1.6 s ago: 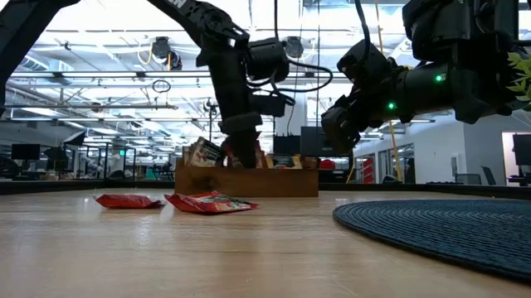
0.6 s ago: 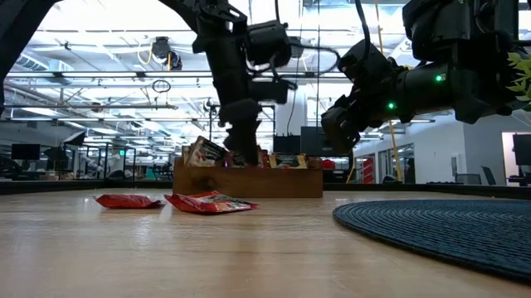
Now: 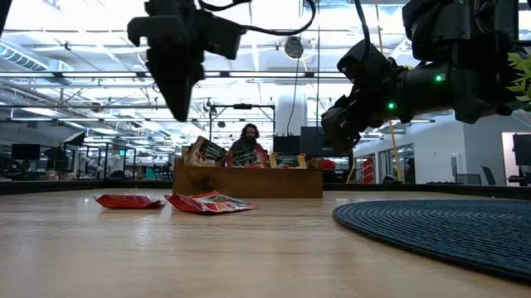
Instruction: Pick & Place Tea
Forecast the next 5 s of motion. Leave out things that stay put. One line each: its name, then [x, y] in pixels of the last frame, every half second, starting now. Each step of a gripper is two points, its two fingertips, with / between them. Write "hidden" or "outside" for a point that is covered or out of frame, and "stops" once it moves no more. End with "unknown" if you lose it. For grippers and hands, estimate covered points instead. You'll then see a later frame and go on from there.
red tea packet: [129, 201] [129, 201] [132, 199] [140, 194] [189, 159] [244, 120] [251, 140] [253, 155] [255, 155] [263, 159] [269, 162]
robot's left gripper: [181, 124]/[180, 124] [131, 156]/[117, 157] [121, 198]/[110, 208] [131, 211]/[123, 217] [151, 158]/[150, 159] [238, 128]/[238, 129] [245, 142]/[245, 142] [244, 169]/[245, 169] [242, 170]/[243, 172] [241, 164]/[247, 170] [245, 142]/[250, 147]

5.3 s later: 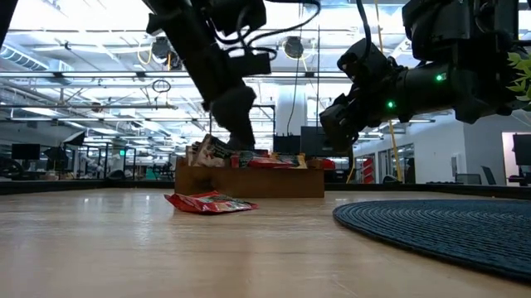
red tea packet: [270, 162] [270, 162] [270, 161] [273, 156] [273, 141] [265, 140] [264, 145] [263, 151] [262, 152] [262, 149] [261, 154]
robot's left gripper: [252, 141]/[256, 145] [264, 142]/[266, 161] [264, 156]/[267, 168] [264, 162]/[266, 168] [267, 144]/[267, 145] [256, 141]/[256, 141] [252, 143]/[252, 143] [252, 171]/[252, 172] [253, 163]/[257, 169] [250, 149]/[256, 155] [248, 149]/[259, 159]

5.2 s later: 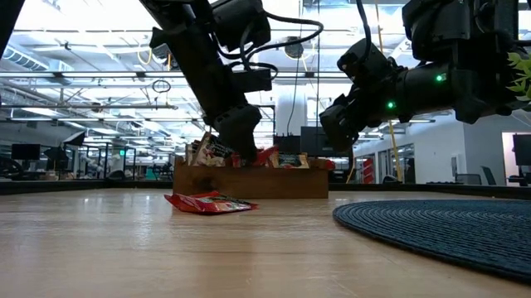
red tea packet: [261, 156] [264, 156] [260, 160] [260, 161] [260, 161] [260, 161] [260, 161] [261, 160] [261, 149] [255, 118] [255, 131]
robot's left gripper: [247, 149]/[258, 161] [239, 147]/[250, 159] [230, 137]/[241, 149] [269, 126]/[274, 142] [276, 135]/[280, 160] [277, 143]/[283, 165] [276, 154]/[282, 177] [277, 160]/[281, 174] [279, 138]/[279, 138] [275, 84]/[275, 84] [254, 107]/[254, 107]

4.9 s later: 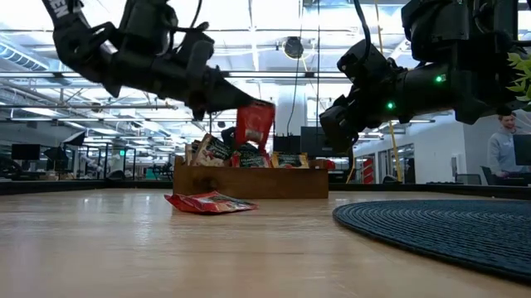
red tea packet: [254, 127] [258, 150] [259, 160] [257, 163] [255, 166] [255, 167] [254, 167] [253, 168] [253, 169] [250, 169] [246, 167]
robot's left gripper: [256, 101]/[256, 101] [260, 124]/[260, 124] [261, 139]/[261, 139] [254, 143]/[258, 142] [255, 114]/[261, 110] [263, 125]/[263, 125] [271, 166]/[271, 166] [260, 170]/[260, 170] [258, 184]/[258, 184] [256, 182]/[257, 182] [257, 174]/[258, 175]

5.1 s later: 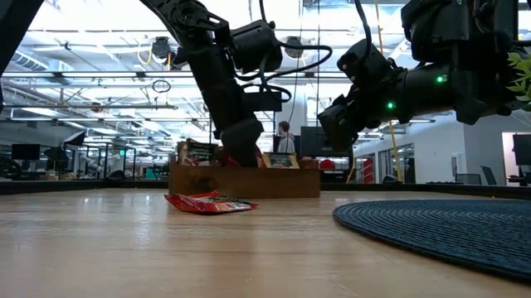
red tea packet with dark label: [211, 203] [211, 203] [211, 203] [211, 203] [211, 203] [211, 203] [217, 198] [235, 167] [254, 137] [261, 144] [266, 150]
robot's left gripper: [258, 174]/[258, 176] [257, 134]/[259, 135] [206, 159]/[210, 150] [185, 202]/[194, 192] [197, 197]/[206, 186] [195, 200]/[204, 190] [206, 211]/[214, 197] [202, 211]/[203, 209] [248, 120]/[248, 120] [254, 99]/[254, 99] [260, 143]/[260, 143]

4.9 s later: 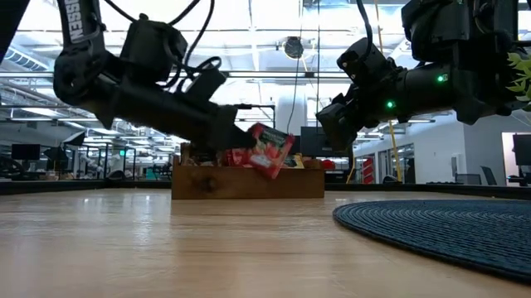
red tea packet with dark label: [267, 151] [263, 149] [260, 150] [255, 166] [248, 167] [248, 162] [248, 157] stops
robot's left gripper: [260, 141]/[260, 141] [259, 123]/[259, 123] [252, 144]/[252, 144] [246, 158]/[246, 158] [244, 161]/[244, 161] [242, 157]/[248, 159] [241, 92]/[248, 88] [167, 60]/[170, 53] [142, 99]/[141, 91] [125, 107]/[122, 100] [122, 110]/[117, 101]
robot's right gripper: [320, 117]/[324, 114] [320, 118]/[324, 115] [320, 118]/[324, 115] [320, 118]/[324, 115] [320, 118]/[324, 115] [320, 118]/[324, 115] [320, 119]/[324, 115] [324, 106]/[326, 105] [378, 92]/[377, 95] [403, 75]/[400, 79] [412, 76]/[408, 81]

